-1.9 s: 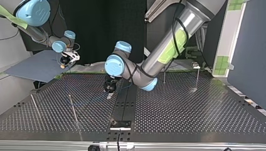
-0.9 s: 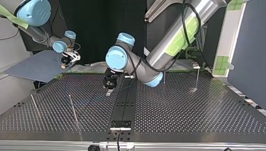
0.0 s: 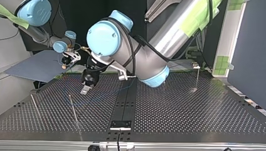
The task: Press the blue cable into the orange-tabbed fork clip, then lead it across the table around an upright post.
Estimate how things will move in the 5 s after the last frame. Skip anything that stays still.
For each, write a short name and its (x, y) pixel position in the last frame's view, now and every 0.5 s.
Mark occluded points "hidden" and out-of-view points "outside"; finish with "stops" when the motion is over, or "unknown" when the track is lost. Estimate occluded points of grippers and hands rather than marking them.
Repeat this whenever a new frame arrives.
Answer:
robot's left gripper: (85, 89) (83, 86) (82, 86) (86, 88) (93, 89) (97, 91) (97, 91) (100, 88) (99, 87) (99, 85) (102, 79)

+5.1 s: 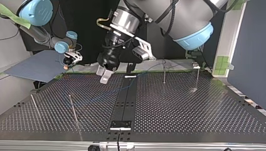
robot's left gripper: (102, 78) (105, 71) (109, 65) (112, 57) (117, 50) (121, 44) (127, 38) (136, 30) stops

